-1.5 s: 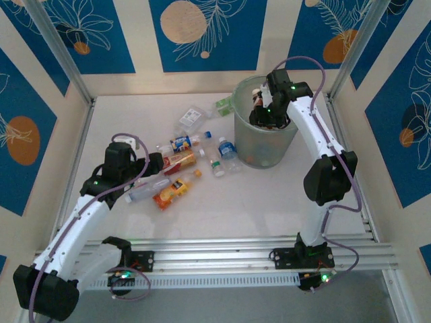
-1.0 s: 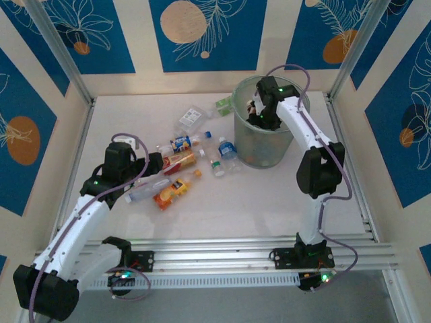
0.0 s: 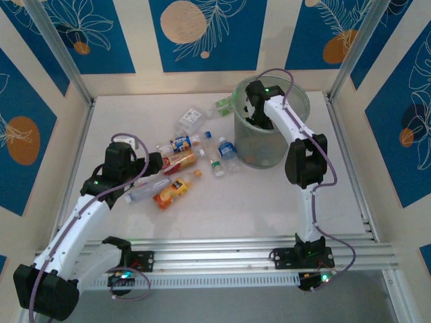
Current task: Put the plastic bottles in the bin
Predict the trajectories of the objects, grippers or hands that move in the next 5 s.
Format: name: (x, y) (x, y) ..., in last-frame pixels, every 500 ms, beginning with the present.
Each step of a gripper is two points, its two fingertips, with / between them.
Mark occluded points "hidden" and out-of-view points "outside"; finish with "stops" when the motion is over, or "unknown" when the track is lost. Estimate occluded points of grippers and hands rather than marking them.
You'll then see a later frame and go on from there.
brown-label bottle: (253, 117) (257, 122) (261, 127) stops
robot's right gripper: (245, 138)/(262, 135) (247, 133)/(266, 129) (253, 128)/(276, 123) (252, 123)/(274, 117) (250, 111)/(278, 105) (221, 125)/(248, 114) (206, 163)/(222, 156) (215, 162)/(229, 158) (224, 161)/(237, 157) stops

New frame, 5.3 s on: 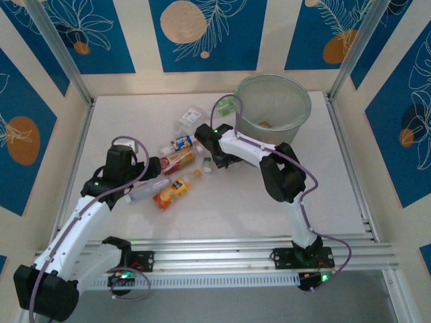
blue-label water bottle with white cap: (225, 153) hidden hidden hidden hidden hidden hidden hidden hidden (275, 125) hidden
robot's left gripper: (131, 167)/(156, 162) (131, 167)/(156, 162) (131, 167)/(156, 162) (132, 166)/(156, 162) (131, 166)/(156, 162) (131, 166)/(155, 162) (131, 166)/(155, 161) (131, 165)/(155, 161) (131, 166)/(155, 161) (133, 168)/(157, 165) (150, 181)/(170, 184)
robot's right gripper: (227, 162)/(238, 157) (215, 149)/(228, 144) (219, 115)/(235, 108) (273, 101)/(289, 98) (279, 104)/(294, 101) (279, 111)/(293, 108) (278, 120)/(291, 116) (276, 127)/(292, 122) (273, 125)/(292, 120) (265, 111)/(291, 105) (251, 124)/(281, 119)

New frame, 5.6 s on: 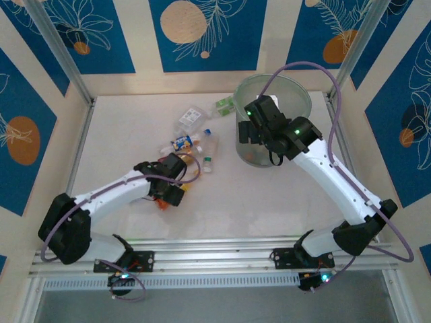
orange-label bottle with orange cap: (176, 190) (178, 191) (180, 189) (191, 168) (203, 147) (209, 144) (213, 140) (227, 106) (254, 82) (265, 90) (262, 104)
robot's left gripper: (159, 190)/(176, 198) (165, 191)/(180, 199) (169, 193)/(179, 198) (176, 181)/(186, 185) (193, 155)/(203, 160) (203, 150)/(212, 155) (204, 150)/(216, 158) (186, 143)/(207, 155) (172, 146)/(196, 154) (169, 148)/(193, 155) (168, 149)/(193, 156)
robot's right gripper: (248, 129)/(277, 126) (249, 128)/(279, 126) (249, 129)/(279, 127) (246, 133)/(275, 132) (217, 130)/(240, 130) (203, 130)/(222, 129) (205, 128)/(215, 127) (214, 97)/(226, 95) (255, 52)/(270, 51) (267, 79)/(280, 82) (262, 89)/(273, 94)

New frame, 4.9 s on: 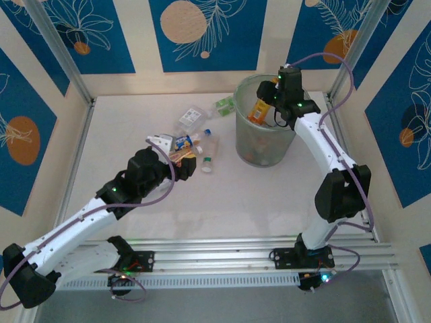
robot's left gripper: (168, 148)/(193, 156) (167, 149)/(192, 157) (166, 150)/(191, 157) (166, 150)/(190, 157) (163, 151)/(188, 158) (154, 154)/(178, 161) (147, 171)/(168, 177) (144, 181)/(165, 185) (146, 183)/(167, 186) (152, 185)/(170, 187) (148, 185)/(172, 187)
robot's right gripper: (264, 88)/(275, 92) (257, 95)/(267, 99) (256, 96)/(270, 102) (259, 90)/(277, 96) (260, 92)/(281, 99) (272, 80)/(298, 89) (267, 97)/(295, 104) (268, 99)/(296, 106) (266, 100)/(294, 105) (264, 100)/(293, 105) (262, 99)/(291, 104)

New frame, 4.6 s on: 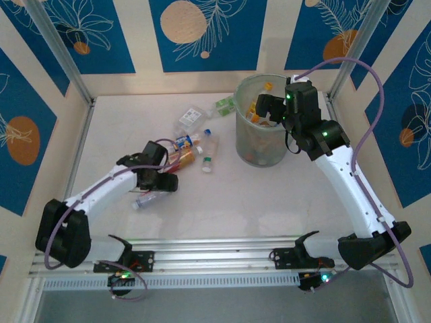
clear bluish bottle: (154, 195) (154, 195) (153, 195) (160, 196) (174, 192) (185, 168) (196, 153) (200, 148) (204, 143) (211, 129) (256, 77)
robot's left gripper: (154, 185)/(172, 186) (149, 187)/(173, 190) (145, 189)/(169, 193) (157, 190)/(175, 195) (171, 190)/(183, 194) (183, 164)/(194, 169) (196, 149)/(206, 156) (201, 144)/(210, 152) (203, 144)/(212, 152) (194, 136)/(213, 153) (176, 136)/(198, 150)
robot's right gripper: (264, 100)/(293, 105) (262, 99)/(291, 104) (260, 100)/(289, 104) (260, 99)/(289, 103) (260, 99)/(289, 103) (250, 113)/(277, 116) (215, 139)/(237, 137) (202, 142)/(221, 138) (200, 141)/(213, 138) (206, 126)/(217, 124) (251, 72)/(267, 70)

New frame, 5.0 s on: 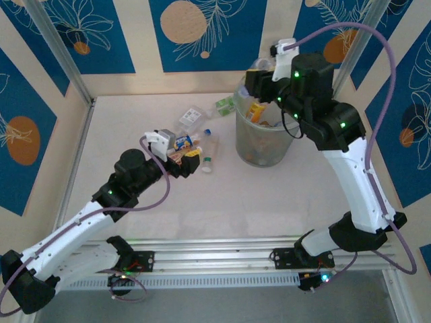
clear bluish bottle: (256, 77) (280, 87) (277, 95) (274, 103) (272, 110) (271, 113) (271, 115) stops
robot's left gripper: (176, 136)/(199, 150) (167, 138)/(192, 148) (166, 139)/(191, 149) (164, 139)/(189, 149) (164, 140)/(189, 149) (164, 141)/(189, 150) (156, 143)/(183, 150) (137, 155)/(163, 158) (134, 163)/(157, 171) (131, 167)/(152, 176) (133, 174)/(151, 182)
robot's right gripper: (250, 72)/(266, 70) (275, 80)/(289, 80) (273, 91)/(285, 93) (270, 96)/(281, 100) (270, 96)/(280, 101) (268, 97)/(283, 103) (266, 86)/(287, 94) (266, 80)/(294, 87) (267, 90)/(296, 95) (274, 91)/(304, 97) (272, 92)/(302, 97)

